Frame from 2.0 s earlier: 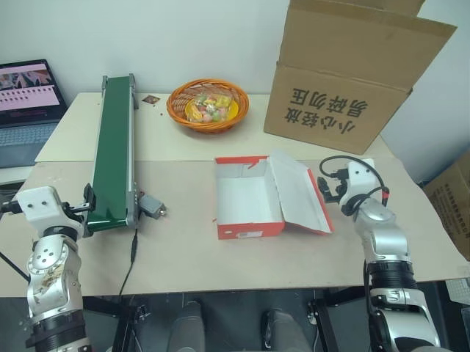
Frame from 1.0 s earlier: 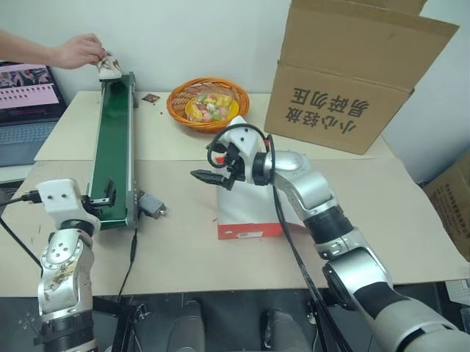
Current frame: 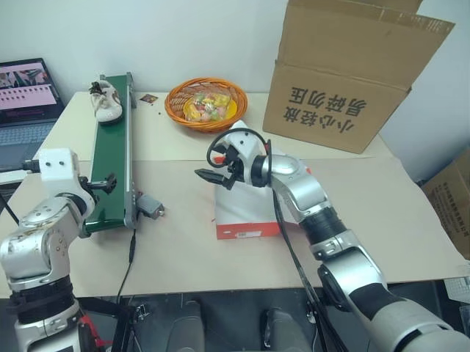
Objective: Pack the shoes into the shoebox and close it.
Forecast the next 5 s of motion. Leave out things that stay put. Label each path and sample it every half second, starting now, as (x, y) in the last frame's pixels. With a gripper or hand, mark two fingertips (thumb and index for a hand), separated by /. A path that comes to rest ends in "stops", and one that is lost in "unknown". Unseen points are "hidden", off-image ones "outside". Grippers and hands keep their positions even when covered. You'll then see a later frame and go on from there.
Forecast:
white sneaker with brown letter: (107, 102) (104, 122) (102, 147) (102, 174) (106, 169) (113, 151) (120, 133) (157, 109) (195, 125) stops
left gripper: (76, 170)/(113, 175) (74, 171)/(109, 178) (79, 175)/(112, 181) (88, 181)/(117, 187) (93, 172)/(117, 177) (97, 154)/(118, 158) (101, 136)/(119, 140) (138, 120)/(157, 127) (179, 137)/(197, 148) stops
right gripper: (195, 171)/(211, 147) (194, 170)/(211, 147) (194, 171)/(212, 148) (194, 172)/(213, 151) (198, 164)/(218, 145) (202, 158)/(223, 141) (206, 152)/(227, 137) (204, 136)/(223, 136) (197, 122)/(210, 140) (182, 109)/(196, 128) (186, 113)/(195, 127)

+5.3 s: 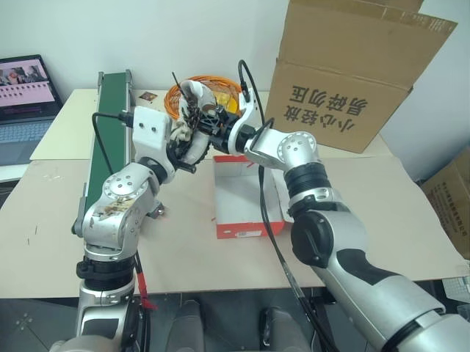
white sneaker with brown letter: (195, 123) (237, 99) (261, 126) (260, 161) (264, 175) (263, 187) (256, 190) (252, 191) stops
white sneaker with brown letter: hidden hidden hidden hidden hidden hidden hidden (68, 61) (89, 74) (108, 94) (106, 112)
left gripper: (178, 135)/(195, 147) (181, 131)/(205, 140) (187, 133)/(213, 143) (187, 134)/(213, 144) (185, 133)/(212, 143) (179, 134)/(207, 143) (156, 141)/(185, 146) (120, 151)/(154, 154) (94, 163)/(130, 165) (88, 170)/(124, 173) (90, 175)/(125, 177)
right gripper: (188, 116)/(195, 126) (230, 92)/(236, 103) (248, 118)/(254, 125) (247, 153)/(252, 155) (253, 167)/(257, 164) (250, 173)/(257, 163) (239, 148)/(257, 136) (211, 154)/(233, 135) (197, 168)/(218, 146) stops
human hand: outside outside outside outside outside outside outside (66, 73)/(79, 63) (68, 70)/(76, 59) (21, 89)/(29, 80) outside

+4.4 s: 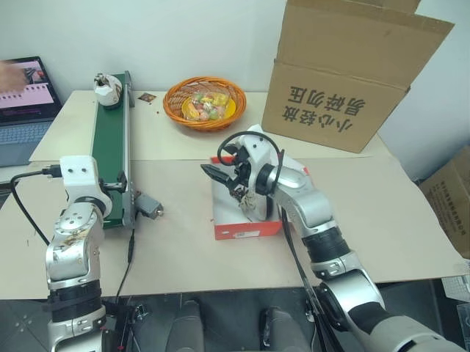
white sneaker with brown letter: (108, 91) (106, 108) (105, 130) (104, 154) (104, 178) (101, 129) (184, 117) (206, 116) (207, 114) (207, 112) (252, 81)
left gripper: (88, 169)/(123, 172) (90, 174)/(124, 176) (91, 177)/(123, 179) (91, 179)/(120, 180) (91, 180)/(117, 180) (93, 142)/(115, 143) (170, 136)/(192, 142) (192, 133)/(215, 140) (193, 131)/(217, 137) (190, 128)/(220, 138) (198, 130)/(232, 146)
right gripper: (201, 166)/(222, 147) (199, 166)/(221, 148) (200, 166)/(221, 148) (200, 166)/(222, 148) (201, 166)/(223, 148) (202, 152)/(225, 140) (208, 123)/(217, 140) (202, 110)/(211, 134) (202, 112)/(209, 129) (204, 113)/(209, 125) (248, 83)/(252, 94)

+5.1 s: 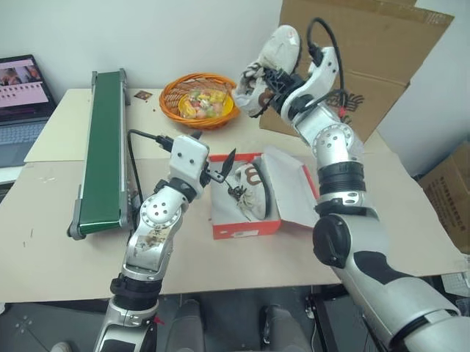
white sneaker with brown letter: (252, 191) (252, 191) (252, 191) (252, 191) (253, 190) (253, 189) (253, 189) (253, 189) (255, 189) (255, 184) (254, 178)
white sneaker with brown letter: (267, 71) (254, 158) (245, 183) (241, 190) (235, 194) (233, 194) (233, 194) (233, 194) (235, 194) (236, 191) (238, 188)
red shoebox with hinged lid: (264, 196) (264, 196) (264, 196) (261, 196) (260, 195) (261, 194) (261, 194) (261, 194) (262, 193) (268, 181) (269, 167)
left gripper: (201, 131)/(236, 148) (197, 131)/(231, 148) (168, 172)/(189, 199) (175, 175)/(195, 203) (178, 176)/(198, 205) (181, 176)/(200, 206) (185, 178)/(203, 207) (190, 177)/(207, 207) (189, 180)/(206, 211) (190, 185)/(206, 216) (193, 187)/(208, 218)
right gripper: (263, 73)/(266, 84) (249, 156)/(253, 161) (241, 180)/(245, 183) (235, 189)/(240, 187) (225, 195)/(235, 183) (224, 171)/(244, 156) (253, 157)/(265, 154) (279, 205)/(283, 209) (292, 229)/(294, 233) (294, 207)/(297, 211) (299, 180)/(299, 184)

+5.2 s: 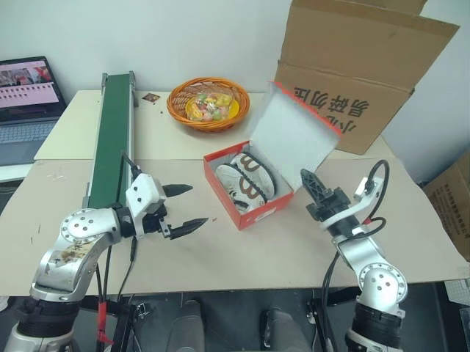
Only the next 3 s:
red shoebox with hinged lid: (267, 163) (256, 179) (255, 177) (256, 171) (251, 165) (245, 180) (245, 180)
left gripper: (193, 187)/(209, 218) (192, 185)/(208, 215) (190, 181)/(207, 212) (187, 180)/(205, 210) stops
right gripper: (303, 169)/(301, 174) (311, 186)/(310, 190) (311, 206)/(313, 209) (298, 173)/(299, 177) (298, 143)/(296, 147) (263, 161)/(266, 164) (240, 188)/(242, 190)

